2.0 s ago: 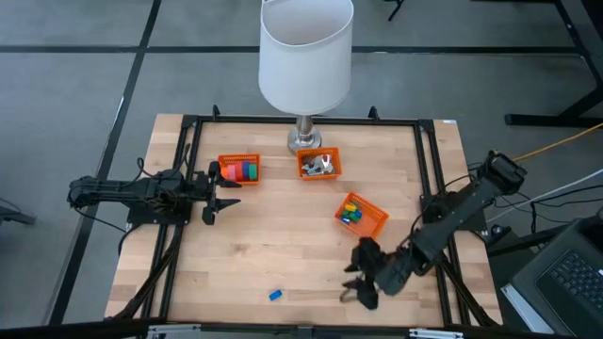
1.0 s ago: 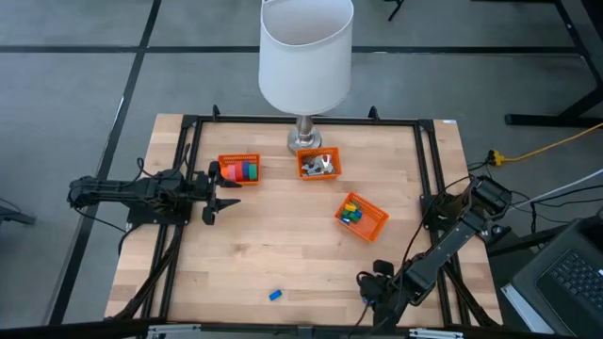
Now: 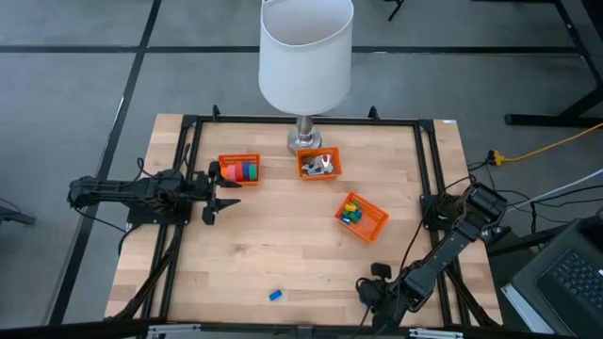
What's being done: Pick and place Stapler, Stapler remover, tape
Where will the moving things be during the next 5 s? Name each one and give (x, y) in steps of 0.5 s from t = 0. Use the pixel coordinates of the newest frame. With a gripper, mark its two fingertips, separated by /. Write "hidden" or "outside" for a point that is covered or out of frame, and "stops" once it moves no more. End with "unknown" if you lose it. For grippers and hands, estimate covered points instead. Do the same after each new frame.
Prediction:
robot's right gripper: (366, 300)/(366, 293) (347, 286)/(347, 282) (333, 261)/(334, 256) (347, 220)/(350, 217) (348, 214)/(352, 211) (346, 215)/(352, 211) (340, 215)/(349, 208) (325, 225)/(334, 216) (322, 222)/(330, 214) stops

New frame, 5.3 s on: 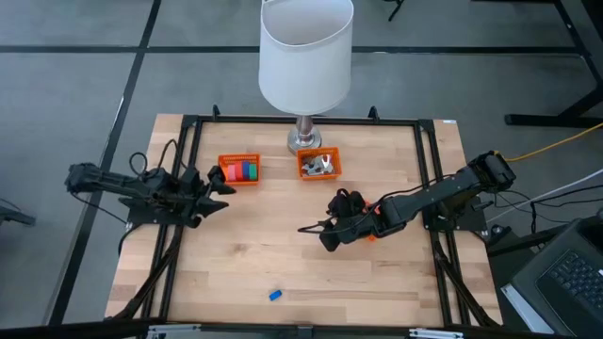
small blue stapler: (275, 295) (275, 295) (275, 295) (275, 295) (275, 295) (275, 295) (281, 289) (292, 280) (294, 289) (295, 288) (298, 285)
robot's left gripper: (236, 192)/(229, 204) (249, 203)/(244, 215) (266, 235)/(260, 248) (277, 283)/(271, 298) (279, 280)/(276, 294) (279, 284)/(276, 299) (279, 277)/(277, 292) (280, 270)/(276, 284) (287, 272)/(281, 286) (298, 279)/(291, 291) (306, 283)/(299, 296)

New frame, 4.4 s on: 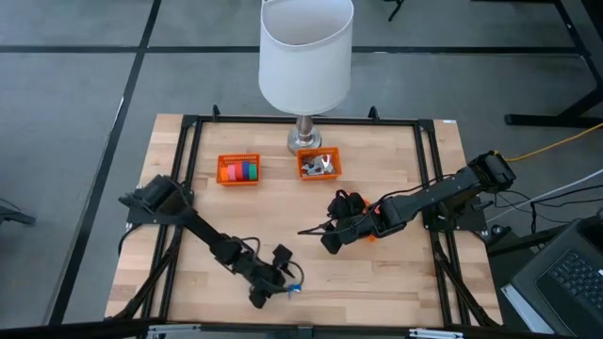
small blue stapler: (294, 289) (298, 286) (301, 283) (305, 280) hidden hidden (349, 215) (352, 217) (354, 218) stops
robot's left gripper: (294, 278)/(286, 290) (306, 285)/(298, 297) (307, 283)/(302, 293) (312, 279)/(310, 283) (325, 249)/(325, 253) (347, 222)/(347, 226) (355, 213)/(355, 217) (355, 211)/(355, 219) (345, 215)/(344, 227) (303, 225)/(300, 238) (259, 217)/(255, 230)
robot's right gripper: (321, 225)/(328, 215) (321, 225)/(328, 215) (321, 225)/(328, 215) (321, 225)/(328, 215) (320, 231)/(326, 220) (337, 213)/(343, 200) (357, 194)/(363, 179) (361, 200)/(366, 184) (367, 217)/(369, 201) (374, 234)/(379, 219) (350, 268)/(349, 253)

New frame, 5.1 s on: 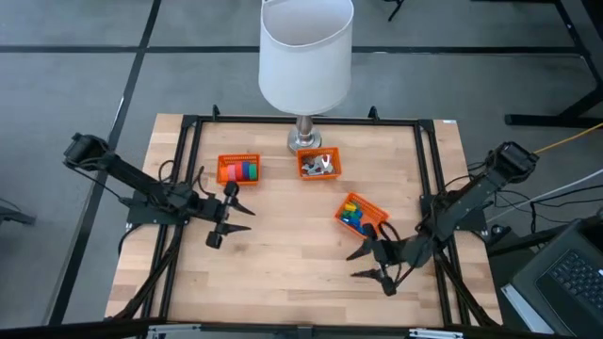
robot's left gripper: (256, 216)/(252, 228) (247, 209)/(244, 222) (243, 199)/(240, 211) (242, 191)/(239, 203) stops
robot's right gripper: (350, 274)/(347, 259) (353, 271)/(349, 256) (354, 266)/(348, 252) (374, 249)/(367, 235) (372, 231)/(367, 216) (368, 219)/(365, 205) (368, 203)/(369, 190) (375, 199)/(376, 186) (381, 207)/(380, 194) (383, 214)/(380, 201) (383, 218)/(379, 204)

